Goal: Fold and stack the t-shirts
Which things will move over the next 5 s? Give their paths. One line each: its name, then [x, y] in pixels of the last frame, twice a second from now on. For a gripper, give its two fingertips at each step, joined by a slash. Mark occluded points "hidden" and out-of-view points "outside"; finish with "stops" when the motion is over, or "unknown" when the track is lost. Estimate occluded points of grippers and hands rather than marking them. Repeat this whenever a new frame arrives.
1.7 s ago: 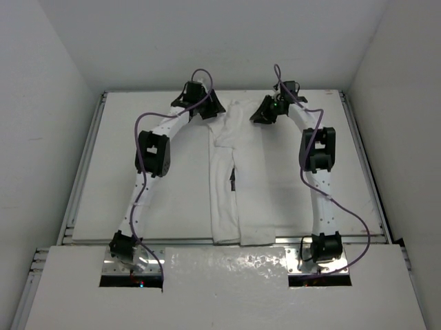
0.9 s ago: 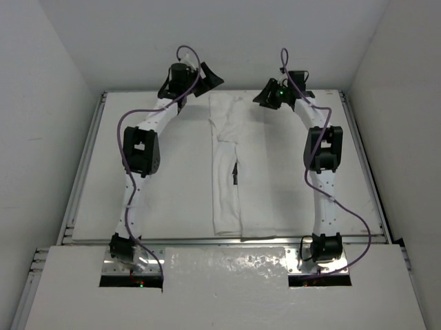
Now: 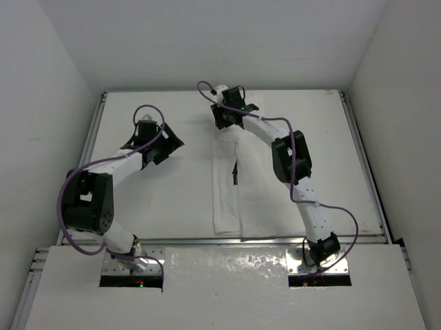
robot's left gripper: [170, 155]/[182, 144] [180, 157]/[194, 148] [181, 156]/[195, 148] [181, 157]/[195, 148] [181, 157]/[195, 148] [183, 158]/[196, 150] [195, 140]/[204, 134] [191, 147]/[200, 141] [190, 149]/[198, 144] [190, 152]/[198, 148] [191, 154]/[199, 149]
robot's right gripper: [216, 124]/[222, 121] [218, 129]/[225, 124] [218, 132]/[223, 127] [221, 133]/[221, 133] [240, 123]/[240, 123] [244, 123]/[249, 122] [237, 117]/[237, 117] [241, 121]/[241, 121] [250, 127]/[257, 127] [222, 116]/[222, 116] [232, 125]/[232, 125]

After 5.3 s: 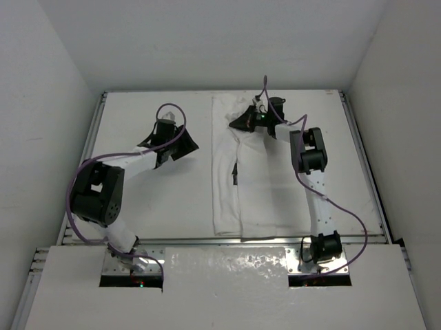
white t-shirt: [241, 168] [241, 168] [241, 168] [241, 168] [241, 168] [241, 168] [241, 168] [241, 167] [240, 153] [239, 145] [238, 140]
robot's left gripper: [190, 152]/[198, 147] [188, 152]/[197, 148] [189, 155]/[197, 150] [205, 190]/[218, 188] [215, 241]/[224, 242] [210, 239]/[223, 240] [212, 231]/[224, 231] [221, 231]/[221, 231] [222, 195]/[222, 195] [219, 159]/[219, 159] [219, 139]/[220, 139]
robot's right gripper: [229, 124]/[229, 124] [227, 110]/[227, 110] [229, 117]/[229, 117] [236, 99]/[245, 104] [267, 196]/[280, 197] [270, 228]/[282, 230] [268, 228]/[278, 229] [270, 232]/[270, 232] [263, 200]/[263, 200] [263, 162]/[263, 162] [257, 142]/[257, 142]

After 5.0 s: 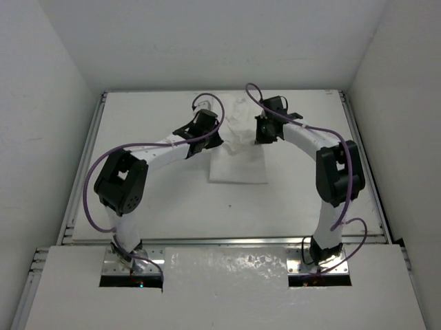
white t-shirt: [238, 140] [238, 140] [238, 140] [238, 140] [238, 147] [236, 149] [235, 144] [234, 141] [234, 136] stops
robot's left gripper: [219, 139]/[220, 139] [208, 143]/[222, 139] [206, 185]/[216, 183] [218, 181]/[219, 181] [220, 192]/[220, 192] [219, 165]/[219, 165] [216, 138]/[217, 138] [215, 124]/[215, 124] [217, 119]/[217, 119] [214, 136]/[214, 136] [212, 151]/[212, 151]
robot's right gripper: [257, 142]/[257, 142] [253, 128]/[263, 129] [260, 175]/[274, 177] [262, 181]/[265, 181] [266, 187]/[266, 187] [265, 167]/[265, 167] [260, 135]/[260, 135] [255, 123]/[255, 123] [257, 123]/[257, 123] [259, 140]/[259, 140] [261, 157]/[261, 157]

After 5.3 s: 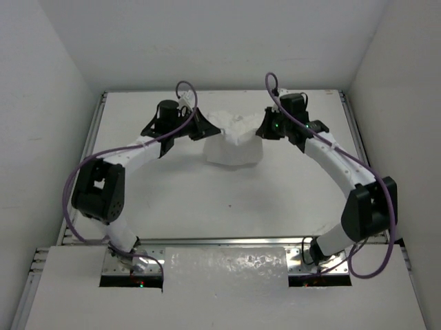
white t-shirt: [234, 138] [238, 136] [238, 132] [237, 131] [233, 127] [231, 126] [233, 129] [232, 148] [228, 161] [226, 163] [223, 160]
robot's left gripper: [219, 131]/[219, 131] [222, 122]/[223, 122] [218, 119]/[218, 119] [215, 115]/[216, 115] [206, 116]/[207, 114] [193, 122]/[202, 111] [213, 128]/[223, 123] [215, 140]/[222, 136] [200, 154]/[213, 149] [204, 142]/[207, 140] [210, 151]/[214, 148]
robot's right gripper: [258, 132]/[258, 132] [257, 114]/[257, 114] [256, 107]/[256, 107] [247, 103]/[247, 103] [240, 94]/[242, 94] [239, 99]/[250, 100] [246, 121]/[256, 120] [246, 164]/[249, 164] [249, 161]/[258, 164] [234, 141]/[236, 141] [237, 148]/[237, 148]

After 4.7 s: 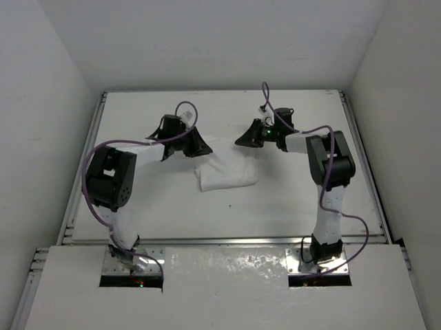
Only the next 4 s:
white t-shirt: [226, 164] [221, 158] stops
robot's left gripper: [211, 151]/[212, 150] [208, 139]/[215, 134] [197, 146]/[204, 141] [202, 177]/[203, 177] [193, 174]/[201, 170] [158, 141]/[177, 131] [109, 162]/[131, 146] [104, 166]/[128, 150] [107, 166]/[130, 151]
robot's right gripper: [235, 143]/[235, 143] [238, 147]/[238, 147] [239, 137]/[239, 137] [232, 184]/[232, 184] [232, 177]/[232, 177] [245, 149]/[263, 149] [284, 164]/[310, 163] [290, 176]/[315, 176] [290, 176]/[316, 177]

